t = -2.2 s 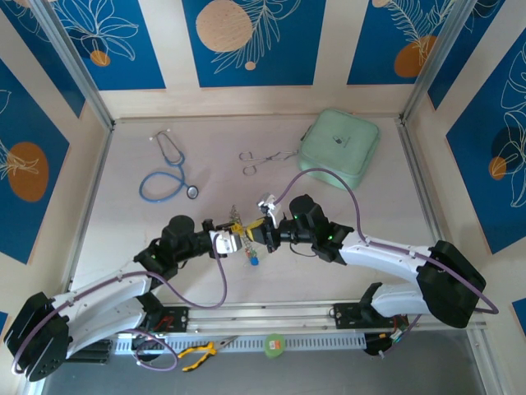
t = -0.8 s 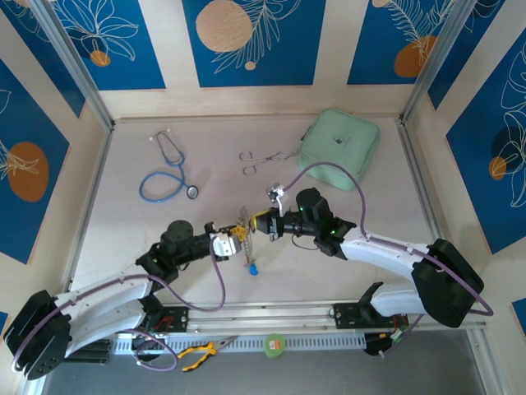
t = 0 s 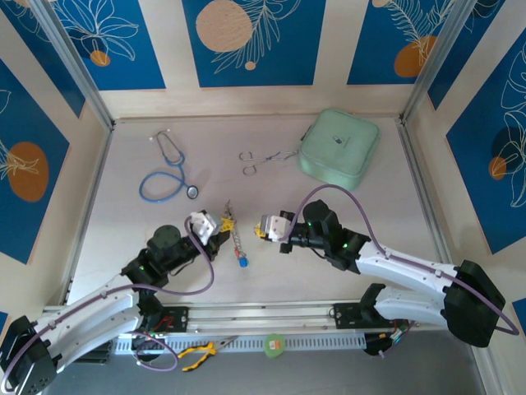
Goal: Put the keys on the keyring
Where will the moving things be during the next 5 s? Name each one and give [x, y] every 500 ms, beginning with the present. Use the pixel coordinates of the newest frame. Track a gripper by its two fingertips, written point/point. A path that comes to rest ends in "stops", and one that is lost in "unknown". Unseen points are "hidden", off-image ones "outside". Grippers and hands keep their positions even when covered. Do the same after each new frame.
large metal keyring with coloured key tags: [235, 233] [243, 236] stops
robot's left gripper: [232, 223]/[232, 223] [239, 227]/[240, 228] [241, 227]/[241, 228] stops

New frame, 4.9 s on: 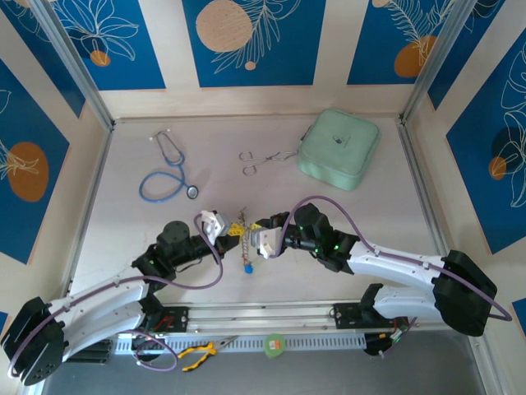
large metal keyring with coloured key tags: [246, 239] [245, 239] [246, 238] [247, 237] [248, 237] [249, 242] [250, 247] [251, 250] [257, 246] [260, 242] [261, 243]
key with black tag: [250, 230] [249, 230] [251, 232] [261, 229] [252, 230] [262, 228] [272, 227] [274, 227] [274, 228] [275, 227] [294, 247]
robot's left gripper: [244, 230]/[244, 230] [244, 229]/[244, 230] [245, 227]/[245, 228] [245, 226]/[246, 227] [246, 226]/[246, 227] [244, 233]/[244, 233] [236, 234]/[236, 235] [231, 246]/[231, 246] [237, 241]/[238, 241] [241, 239]/[242, 240] [244, 239]/[245, 239]
robot's right gripper: [252, 227]/[252, 227] [251, 229]/[251, 228] [251, 230]/[251, 230] [263, 222]/[263, 222] [253, 224]/[253, 223] [274, 217]/[274, 217] [278, 220]/[278, 220] [276, 221]/[276, 221] [276, 222]/[276, 222] [278, 221]/[279, 221] [292, 238]/[295, 237]

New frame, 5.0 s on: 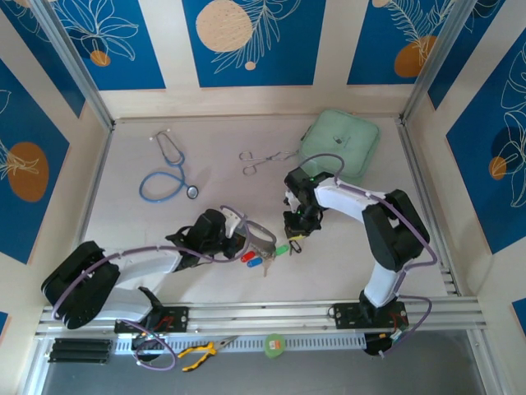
large metal keyring with coloured key tags: [261, 243] [263, 246] [263, 250] [264, 253] [264, 254] [263, 255] [262, 252] stops
robot's left gripper: [244, 239]/[245, 239] [248, 243]/[248, 243] [253, 243]/[253, 244] [252, 244]/[253, 245] [252, 244]/[253, 246] [252, 246]/[252, 247] [252, 244]/[252, 244] stops
robot's right gripper: [292, 238]/[295, 237] [274, 212]/[279, 208] [261, 241]/[260, 234] [257, 245]/[256, 241] [257, 244]/[257, 244] [256, 246]/[256, 244] [270, 228]/[271, 223] [291, 230]/[299, 229] [292, 240]/[302, 240] [292, 239]/[300, 239] [295, 238]/[295, 238]

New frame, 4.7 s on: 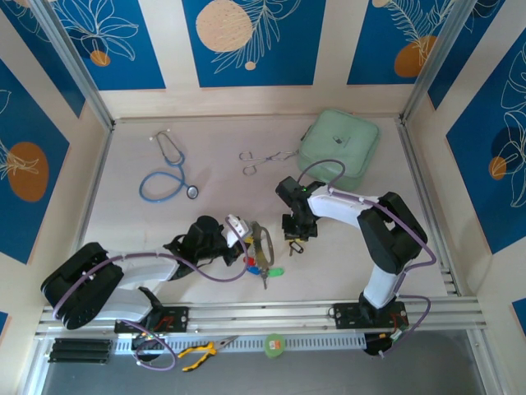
large metal keyring with coloured key tags: [262, 250] [262, 250] [259, 248] [260, 251] [263, 254] [265, 257] [267, 259] [267, 260] [268, 261] [266, 260] [264, 257]
key with black tag: [295, 248] [295, 246] [270, 233] [261, 243] [259, 246] [260, 248] [260, 250] [260, 251] [260, 252] [260, 250] [259, 247]
robot's left gripper: [251, 240]/[252, 241] [251, 240]/[252, 241] [252, 237]/[252, 237] [253, 241]/[253, 242] [255, 247]/[256, 248] [257, 247]/[258, 248] stops
robot's right gripper: [293, 239]/[298, 239] [295, 238]/[295, 238] [270, 224]/[270, 223] [260, 239]/[260, 239] [263, 239]/[263, 239] stops

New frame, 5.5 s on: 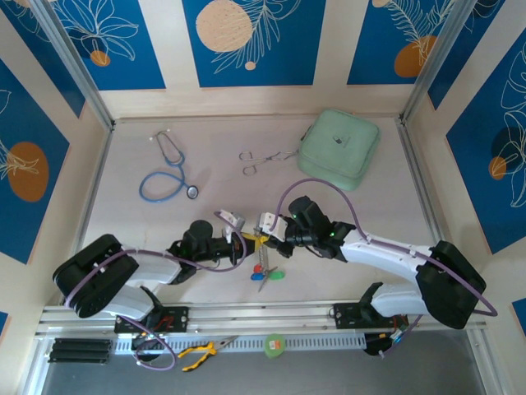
large metal keyring with coloured key tags: [262, 254] [262, 247] [260, 238] [261, 230] [252, 231] [243, 231] [233, 225] [224, 216] [218, 211] [215, 209] [215, 208]
key with black tag: [259, 244] [258, 239] [256, 236] [253, 239] [247, 242] stops
robot's left gripper: [260, 241]/[260, 241] [257, 234]/[258, 234] [256, 225]/[256, 225] [259, 220]/[259, 220] [253, 221]/[254, 221] [241, 225]/[242, 225] [227, 212]/[228, 212] [218, 206]/[219, 206] [214, 203]/[214, 203] stops
robot's right gripper: [262, 238]/[262, 238] [261, 231]/[261, 231] [259, 229]/[261, 223] [275, 221]/[276, 215] [275, 222]/[278, 215] [255, 243]/[256, 236] [252, 230]/[257, 224] [238, 222]/[244, 220] [228, 222]/[233, 222] [223, 218]/[227, 218] [221, 215]/[227, 215]

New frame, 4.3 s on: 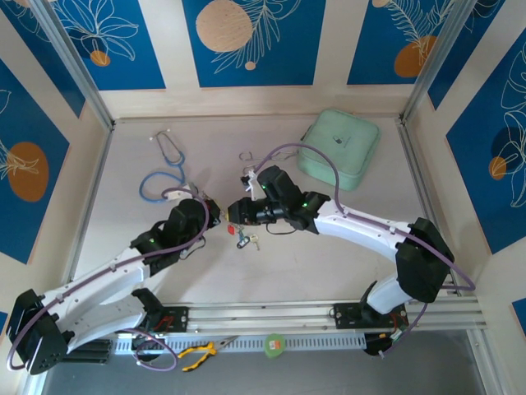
large metal keyring with coloured key tags: [215, 209] [215, 208] [214, 208] [216, 213] [222, 221] [222, 224] [221, 225] [219, 225] [218, 225] [218, 228] [220, 233]
robot's left gripper: [214, 204]/[214, 203] [212, 201]/[212, 201] [214, 205]/[214, 205] [216, 212]/[216, 211] [215, 219]/[216, 219] [214, 222]/[214, 222] [214, 224]/[214, 224] [214, 225]/[214, 224] [213, 225]/[213, 224] [205, 233]/[206, 219] [189, 211]/[209, 208]
robot's right gripper: [227, 216]/[232, 216] [219, 217]/[224, 217] [223, 207]/[230, 207] [225, 207]/[231, 207] [237, 210]/[242, 209] [233, 213]/[240, 217] [224, 216]/[230, 223] [218, 216]/[225, 224] [218, 216]/[220, 218] [220, 219]/[220, 219] [231, 218]/[231, 218]

